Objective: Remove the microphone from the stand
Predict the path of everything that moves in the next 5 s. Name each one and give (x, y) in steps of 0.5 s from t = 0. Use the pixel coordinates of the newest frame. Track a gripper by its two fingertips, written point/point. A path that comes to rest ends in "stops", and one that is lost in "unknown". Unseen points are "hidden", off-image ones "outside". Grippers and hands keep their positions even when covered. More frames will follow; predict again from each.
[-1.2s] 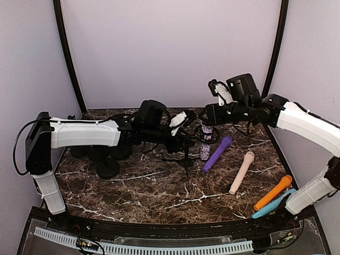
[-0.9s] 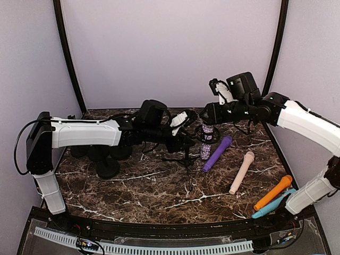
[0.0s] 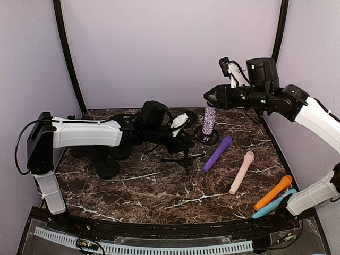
glittery microphone: (209, 118) (220, 108) (233, 108) (236, 144) (233, 160) (232, 162) (226, 164) stops
black tripod microphone stand: (189, 152) (183, 147) (170, 136) (154, 127) stops
purple microphone: (218, 154) (218, 154) (218, 154) (218, 154) (218, 154) (216, 153) (213, 151) stops
left gripper: (191, 146)/(192, 141) (185, 140)/(186, 135) (173, 128)/(174, 124) (157, 117)/(157, 112) (153, 106)/(154, 102) (144, 93)/(145, 90) (125, 96)/(126, 93) (94, 107)/(93, 103) (79, 137)/(77, 133) (85, 151)/(82, 148) (83, 152)/(80, 148)
right gripper: (204, 97)/(206, 94) (218, 87)/(220, 83) (236, 85)/(238, 81) (243, 122)/(244, 117) (241, 140)/(239, 133) (241, 140)/(238, 134) (245, 133)/(242, 127) (255, 120)/(253, 115) (265, 129)/(265, 123) (266, 147)/(267, 140) (267, 147)/(268, 140)

